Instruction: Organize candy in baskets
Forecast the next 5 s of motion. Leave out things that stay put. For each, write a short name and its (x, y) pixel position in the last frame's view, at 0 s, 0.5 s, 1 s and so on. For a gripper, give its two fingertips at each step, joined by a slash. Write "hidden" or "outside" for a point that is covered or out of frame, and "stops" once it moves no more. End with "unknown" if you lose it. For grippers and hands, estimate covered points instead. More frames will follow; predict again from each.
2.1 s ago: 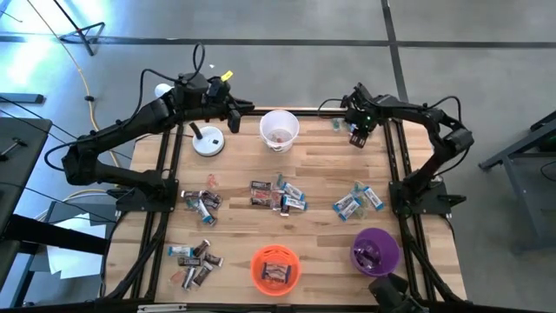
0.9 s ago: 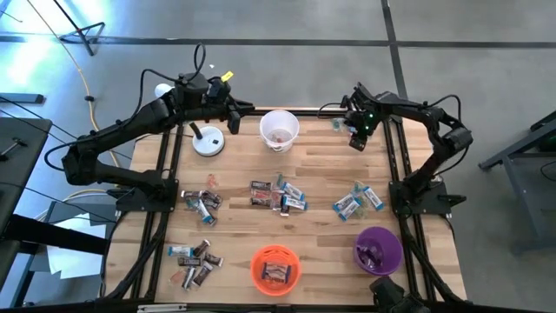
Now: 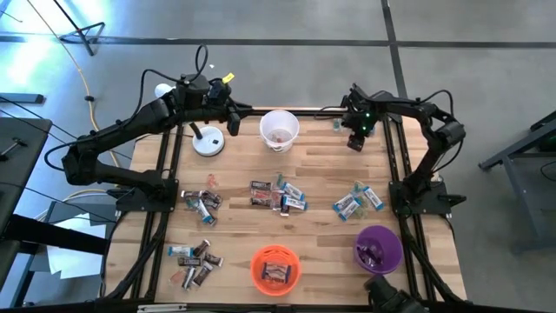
robot's right gripper: (351, 147)/(353, 142) (354, 135)/(355, 131) (358, 137)/(360, 131) (358, 140)/(360, 135) (359, 138)/(359, 138) (347, 131)/(347, 131) (305, 126)/(305, 126) (286, 130)/(286, 128) (307, 123)/(309, 115) (335, 108)/(340, 105) (335, 120)/(341, 119)

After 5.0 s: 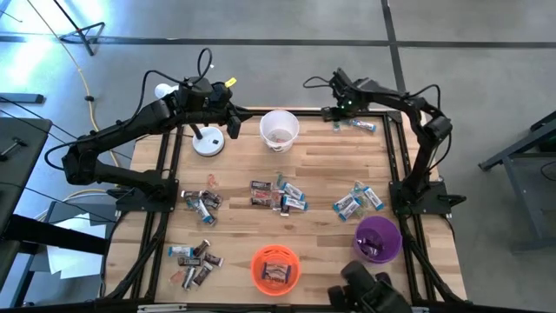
green wrapped candy: (337, 124) (337, 124) (337, 124) (337, 124) hidden hidden hidden (286, 115) (281, 115) (280, 132) (280, 136)
robot's right gripper: (335, 120)/(341, 119) (335, 123)/(341, 123) (332, 128)/(338, 127) (335, 131)/(336, 131) (335, 130)/(335, 130) (320, 128)/(320, 128) (297, 124)/(297, 124) (287, 125)/(287, 125) (283, 123)/(283, 123) (276, 123)/(280, 117) (320, 125)/(325, 119)

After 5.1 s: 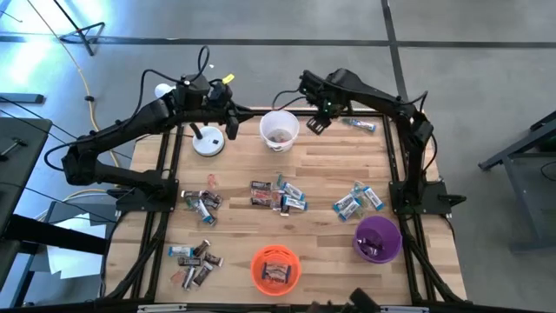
robot's left gripper: (252, 111)/(253, 113) (248, 107)/(250, 109) (246, 97)/(248, 99) (243, 92)/(245, 94) (243, 92)/(245, 93) (243, 92)/(245, 94) (243, 92)/(245, 94) (243, 92)/(245, 94) (243, 94)/(245, 95) stops
robot's right gripper: (325, 123)/(330, 117) (345, 138)/(348, 131) (343, 135)/(345, 128) (342, 128)/(345, 123) (347, 119)/(349, 113) (345, 122)/(348, 114) (349, 119)/(354, 111) (349, 117)/(353, 109) (345, 122)/(349, 114) (344, 131)/(346, 123) (347, 126)/(349, 117)

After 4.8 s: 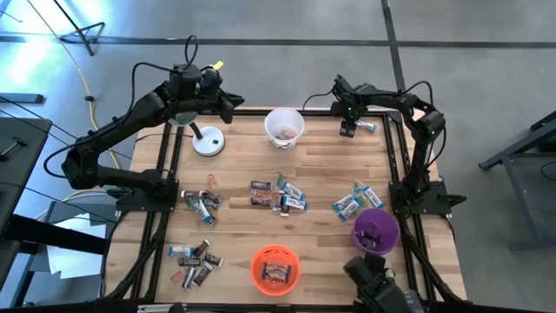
green wrapped candy: hidden hidden hidden hidden (327, 120) (309, 123) (289, 128) (281, 136) stops
robot's right gripper: (348, 126)/(350, 117) (345, 127)/(347, 119) (348, 134)/(348, 134) (345, 131)/(345, 131) (333, 125)/(333, 125) (306, 126)/(306, 126) (287, 128)/(287, 127) (303, 113)/(307, 107) (351, 117)/(354, 113) (362, 115)/(365, 112) (364, 120)/(367, 114)

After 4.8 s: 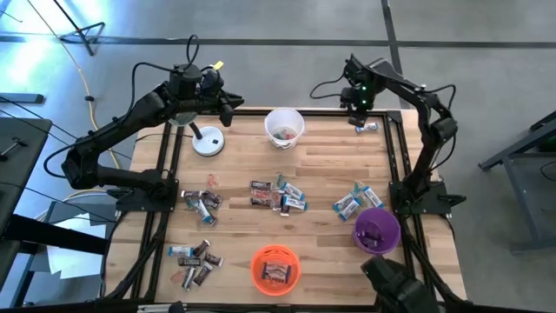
robot's right gripper: (357, 121)/(360, 115) (369, 126)/(372, 120) (367, 125)/(370, 119) (361, 129)/(364, 124) (366, 138)/(370, 132) (363, 136)/(364, 135) (365, 135)/(365, 135) (362, 133)/(362, 133) (364, 131)/(364, 131) (363, 129)/(363, 129) (361, 128)/(364, 124)

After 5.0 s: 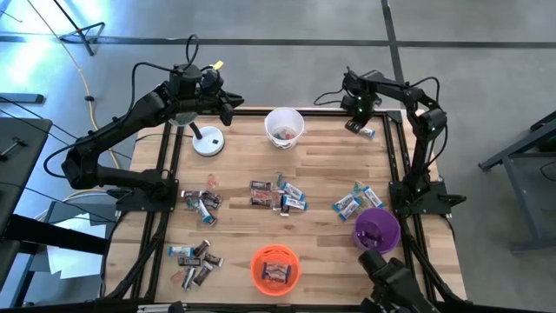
blue and white candy bar: (365, 131) (365, 131) (364, 132) (366, 131) (365, 129) (347, 139) (322, 196) (302, 256) (289, 268) (280, 256) (269, 261)
robot's left gripper: (241, 98)/(243, 100) (241, 98)/(243, 100) (241, 99)/(243, 100) (241, 99)/(243, 100) (241, 99)/(243, 101) (240, 98)/(242, 99) (241, 98)/(243, 100) (246, 106)/(247, 108) (249, 112)/(250, 114) (250, 117)/(251, 118) (250, 117)/(251, 118)
robot's right gripper: (361, 128)/(364, 124) (361, 134)/(366, 128) (361, 138)/(366, 133) (368, 139)/(369, 139) (369, 127)/(369, 127) (348, 136)/(348, 136) (314, 202)/(314, 202) (304, 262)/(304, 262) (288, 266)/(288, 266) (283, 263)/(284, 258) (286, 268)/(288, 259)

